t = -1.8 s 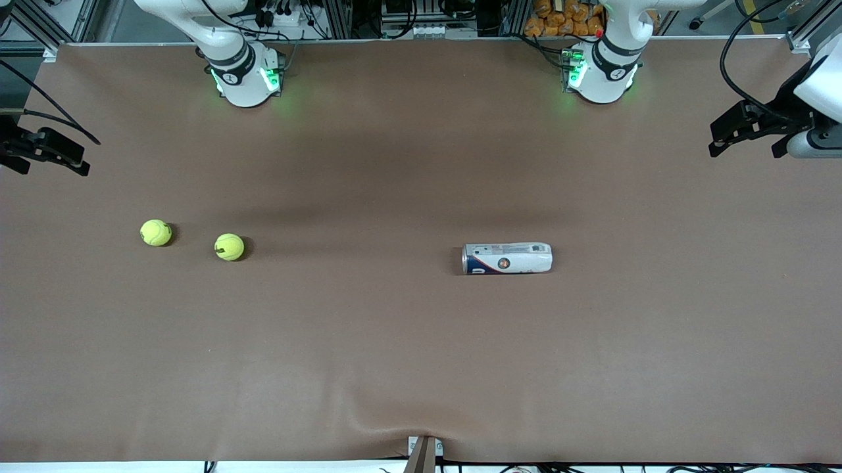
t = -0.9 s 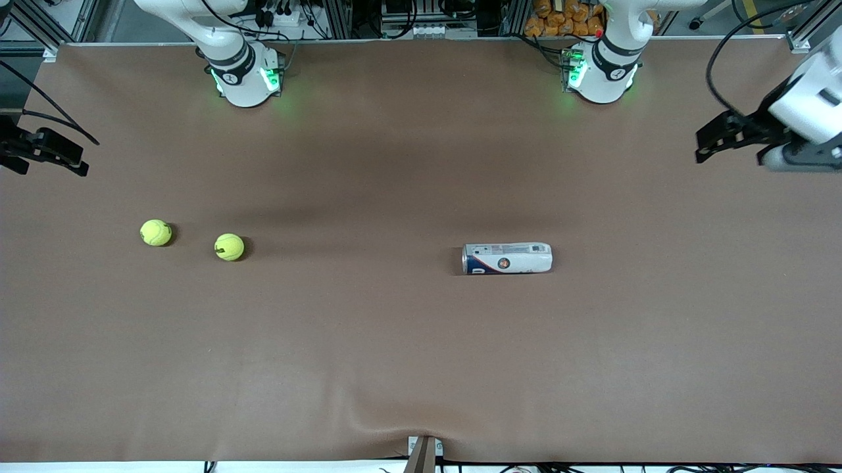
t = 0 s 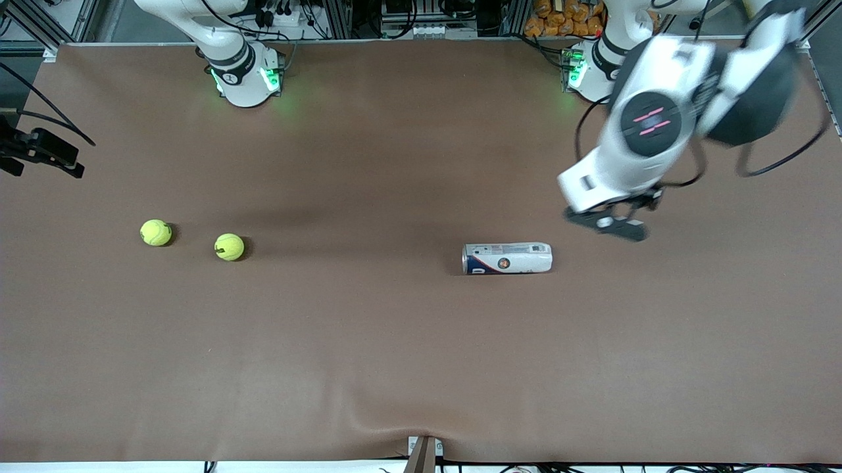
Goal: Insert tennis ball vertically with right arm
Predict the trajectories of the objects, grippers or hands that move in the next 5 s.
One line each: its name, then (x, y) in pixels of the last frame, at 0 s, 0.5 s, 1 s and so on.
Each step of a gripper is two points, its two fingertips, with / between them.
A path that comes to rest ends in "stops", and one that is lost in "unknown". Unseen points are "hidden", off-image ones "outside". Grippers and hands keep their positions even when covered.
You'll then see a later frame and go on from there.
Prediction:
robot's left gripper: (584, 191)/(631, 204) (543, 209)/(580, 228) (537, 224)/(563, 252) (536, 235)/(551, 269) (526, 236)/(534, 270) (527, 237)/(532, 271) (527, 237)/(533, 271) (527, 238)/(534, 271) (530, 241)/(536, 273) (532, 247)/(536, 274) (523, 249)/(527, 277)
robot's right gripper: (25, 172)/(81, 174) (46, 187)/(99, 188) (74, 199)/(122, 199) (118, 215)/(161, 214) (155, 226)/(192, 226) (181, 234)/(216, 234) (200, 240)/(234, 239) (206, 242)/(239, 242) (209, 243)/(242, 243) stops

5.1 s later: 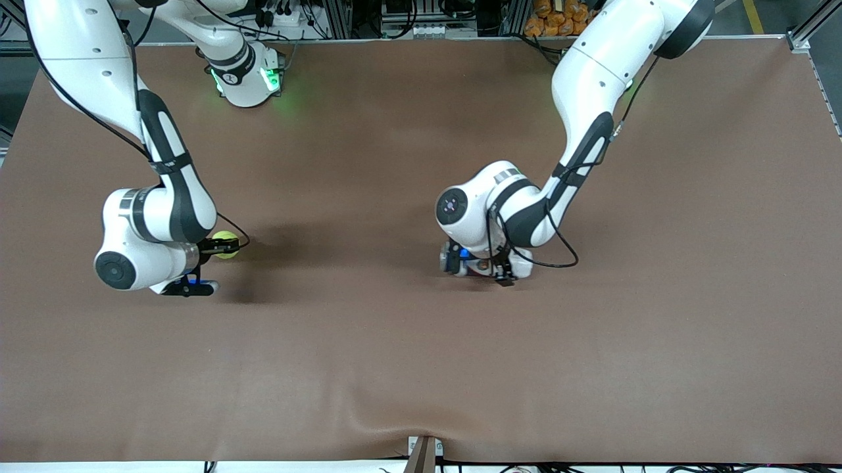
yellow tennis ball: (225, 244) (199, 246) (178, 247) (156, 249) (135, 251) (132, 251) (136, 251) (180, 254) (245, 252) (313, 243) (346, 237)
white and blue tennis ball can: (485, 261) (441, 266) (413, 261) (385, 254) (358, 248) (359, 247) (366, 248) stops
robot's left gripper: (511, 250)/(514, 278) (465, 261)/(468, 288) (409, 266)/(419, 291) (365, 254)/(379, 279) (359, 253)/(372, 276) (358, 251)/(372, 274) (362, 251)/(376, 274) stops
robot's right gripper: (211, 241)/(234, 241) (185, 243)/(211, 243) (148, 245)/(177, 245) (116, 246)/(146, 248) (116, 246)/(146, 247) (116, 246)/(146, 247) (120, 246)/(150, 248) (168, 247)/(197, 255) (228, 242)/(255, 256) (306, 231)/(331, 247) (339, 221)/(363, 236)

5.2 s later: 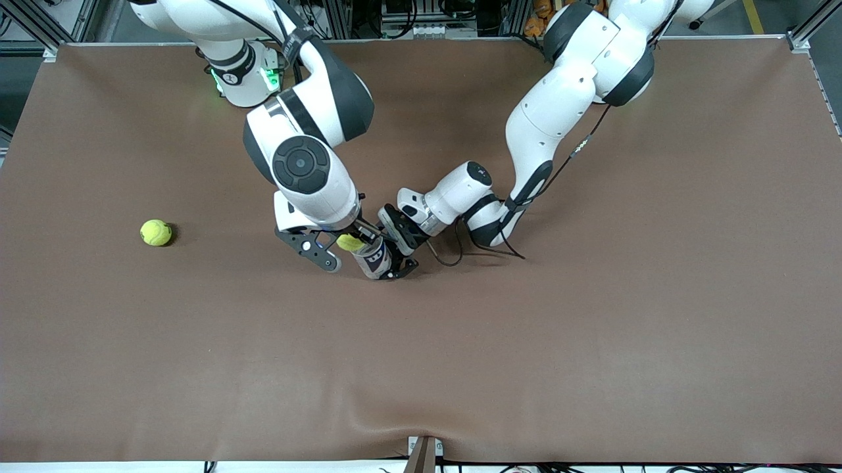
yellow tennis ball: (155, 233) (155, 233) (155, 233) (155, 233) hidden (155, 233) (155, 233) (155, 233) (155, 233) (147, 233) (132, 235)
robot's right gripper: (342, 222)/(365, 237) (346, 222)/(370, 238) (339, 222)/(371, 247) (282, 229)/(318, 252) (178, 232)/(219, 247) (137, 238)/(179, 241) (137, 239)/(173, 236) (131, 243)/(165, 238) (135, 243)/(168, 239) (137, 234)/(168, 230) (128, 235)/(152, 231)

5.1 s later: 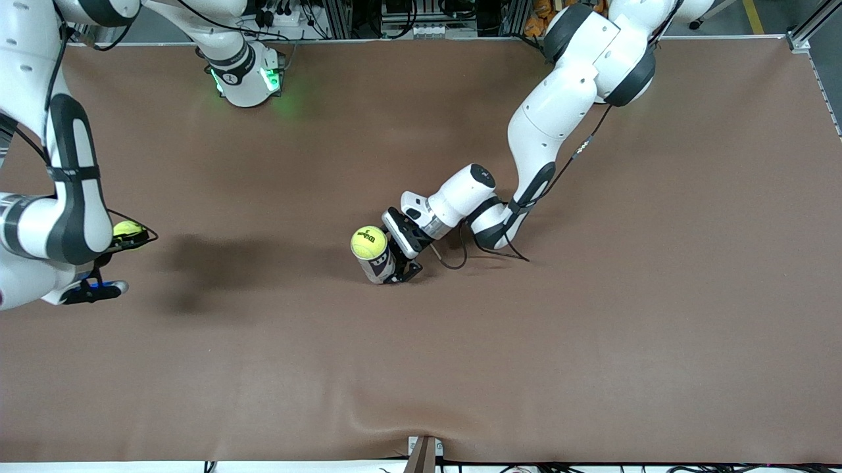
yellow tennis ball: (368, 242) (368, 242) (368, 242) (368, 242) (368, 242) (368, 243) (369, 247) (373, 255) (377, 261) (381, 268) (382, 269)
yellow tennis ball: (128, 235) (143, 241) (203, 244) (288, 238) (344, 231) (362, 234) (367, 239) (369, 245) (372, 250) (376, 256) (376, 258)
robot's right gripper: (119, 237)/(145, 233) (120, 243)/(149, 242) (191, 241)/(219, 250) (283, 235)/(309, 251) (338, 223)/(363, 239) (348, 223)/(373, 238) (353, 234)/(377, 249) (350, 231)/(383, 253) (330, 226)/(364, 250) (212, 204)/(255, 223) (69, 199)/(115, 221)

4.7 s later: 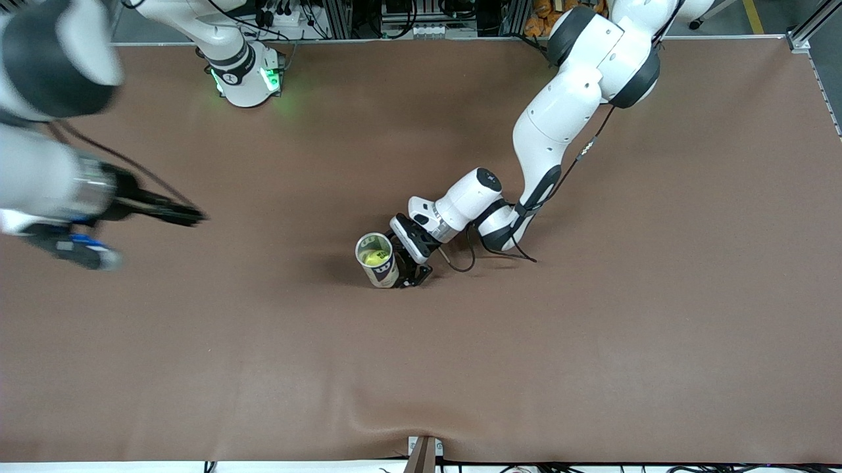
robot's left gripper: (377, 259)/(396, 286) (382, 251)/(401, 278) (394, 248)/(414, 275) (391, 242)/(415, 268) (406, 240)/(433, 265) (432, 229)/(466, 249) (511, 229)/(558, 241) (623, 230)/(675, 230) (680, 196)/(735, 189) (684, 186)/(738, 180) (699, 176)/(754, 173)
robot's right gripper: (150, 199)/(195, 216) (47, 200)/(95, 220) (31, 202)/(81, 216) (41, 203)/(89, 214) (39, 212)/(89, 215) (36, 180)/(83, 181) (23, 172)/(73, 180) (40, 162)/(92, 169) (58, 156)/(111, 161) (72, 148)/(124, 151) (69, 144)/(123, 147)

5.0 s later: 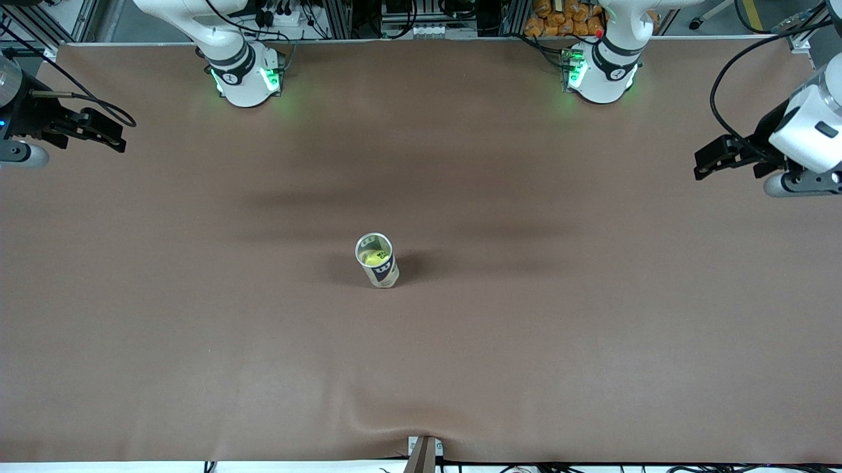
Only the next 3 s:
robot's left gripper: (699, 176)/(753, 173) (701, 155)/(757, 152) (704, 153)/(759, 150) (707, 160)/(762, 157) (707, 160)/(762, 158) (715, 161)/(770, 157) (714, 161)/(769, 157)

